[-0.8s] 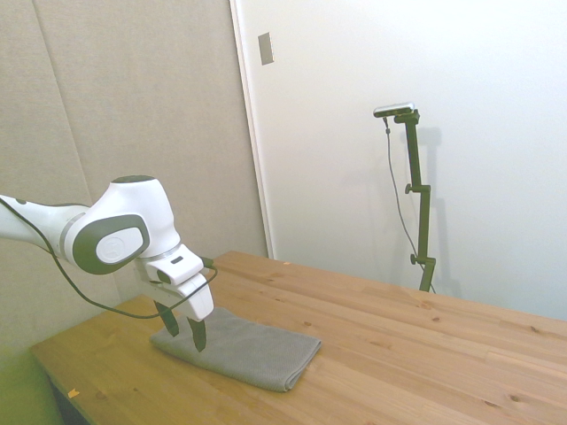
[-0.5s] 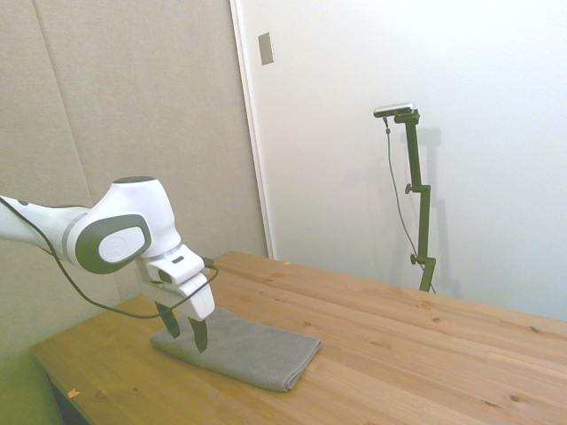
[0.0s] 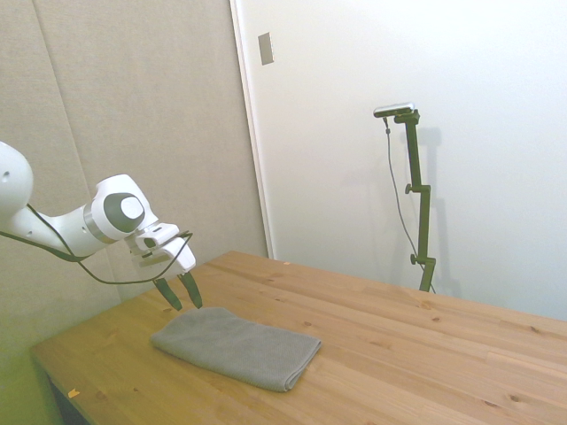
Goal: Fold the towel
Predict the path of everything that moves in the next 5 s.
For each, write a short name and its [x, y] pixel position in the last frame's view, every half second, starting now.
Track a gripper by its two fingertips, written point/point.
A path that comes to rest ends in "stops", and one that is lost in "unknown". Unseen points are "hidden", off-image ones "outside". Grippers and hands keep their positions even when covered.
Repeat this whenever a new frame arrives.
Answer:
gray towel: [237, 348] [237, 348] [237, 348] [237, 348] [237, 348] [237, 348] [240, 342] [247, 338] [267, 343] [291, 353] [304, 355]
gripper: [199, 306]/[179, 307] [176, 307]/[163, 314] [182, 315]/[170, 323] [193, 316]/[181, 325] [194, 320]/[183, 328] [194, 326]/[187, 331] [197, 316]/[196, 316] [225, 300]/[224, 300] [255, 307]/[254, 307] [293, 330]/[292, 330] [307, 332]/[306, 331]

